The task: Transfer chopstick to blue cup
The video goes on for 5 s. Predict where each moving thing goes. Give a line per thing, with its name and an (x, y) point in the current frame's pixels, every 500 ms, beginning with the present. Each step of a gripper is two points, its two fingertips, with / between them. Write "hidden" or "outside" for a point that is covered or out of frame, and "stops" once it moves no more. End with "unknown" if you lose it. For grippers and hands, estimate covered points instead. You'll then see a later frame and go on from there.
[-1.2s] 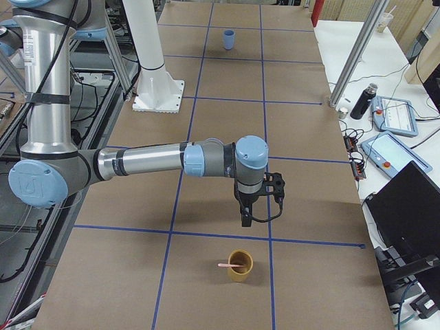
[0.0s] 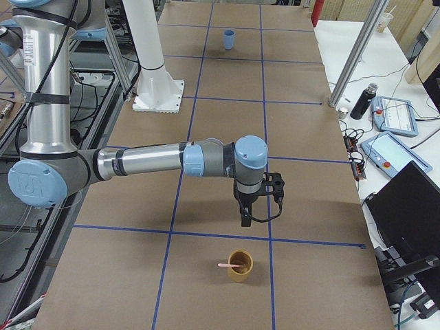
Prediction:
blue cup: (229, 39) (229, 39) (229, 39) (229, 39) (229, 39) (229, 39) (229, 39) (229, 39) (229, 39) (232, 40) (239, 42)
robot's left gripper: outside outside outside outside/(255, 4) (248, 11)/(249, 16) (241, 23)/(242, 27) (236, 29)/(237, 34) (234, 32)/(234, 37) (232, 34)/(233, 38) stops

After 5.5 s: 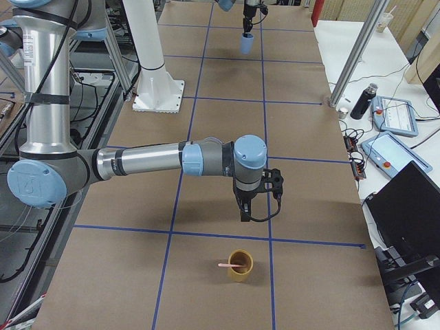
blue cup: (247, 44) (257, 60) (259, 71) (257, 80) (255, 89) (254, 92) stops
robot's left gripper: (248, 40)/(248, 41) (259, 54)/(259, 54) (262, 73)/(262, 73) (258, 83)/(259, 84) (255, 85)/(256, 87) (256, 74)/(263, 81) (260, 62)/(268, 67) (259, 58)/(266, 63) (259, 57)/(265, 62) stops
robot's right gripper: (243, 194)/(244, 218) (243, 193)/(244, 217) (244, 191)/(246, 215) (244, 191)/(246, 215) (244, 191)/(246, 215) (244, 192)/(247, 216) (234, 212)/(243, 236) (225, 235)/(235, 260) (224, 250)/(233, 276) (223, 256)/(229, 275) (224, 265)/(225, 267)

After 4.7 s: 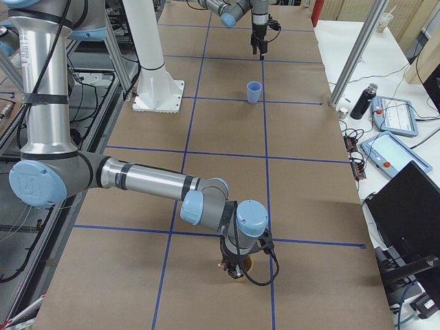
pink chopstick: (232, 265) (233, 264) (234, 262) (246, 254) (263, 238) (298, 186) (295, 131) (285, 93) (266, 84) (247, 75) (247, 78)
robot's left gripper: (258, 57)/(264, 61) (257, 55)/(263, 60) (257, 54)/(263, 59) (257, 54)/(263, 58) (255, 52)/(261, 56) (257, 45)/(263, 49) (262, 30)/(267, 33) (264, 17)/(267, 20) stops
robot's right gripper: (224, 261)/(227, 271) (223, 264)/(223, 266) (225, 260)/(225, 263) (244, 252)/(245, 255) (254, 237)/(255, 240) (289, 184)/(290, 186) (295, 119)/(296, 121) (274, 74)/(274, 76) (250, 62)/(250, 63) (237, 65)/(237, 66) (237, 66)/(237, 67)

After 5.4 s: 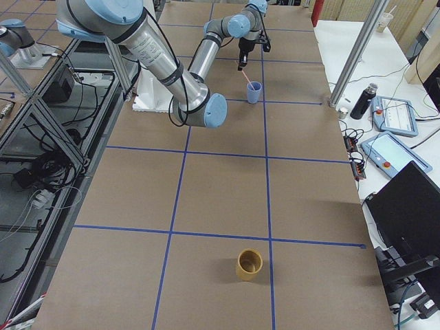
robot's left gripper: (263, 15)/(265, 19) (262, 16)/(265, 19) (262, 16)/(265, 19) (263, 13)/(266, 16) (263, 5)/(263, 9) outside/(254, 3) outside/(251, 3) outside/(251, 2) outside/(253, 0) outside outside
robot's right gripper: (240, 70)/(240, 71) (245, 73)/(245, 75) (251, 65)/(253, 74) (261, 68)/(263, 82) (259, 103)/(262, 117) (254, 146)/(259, 162) (246, 193)/(250, 216) (240, 210)/(242, 236) stops

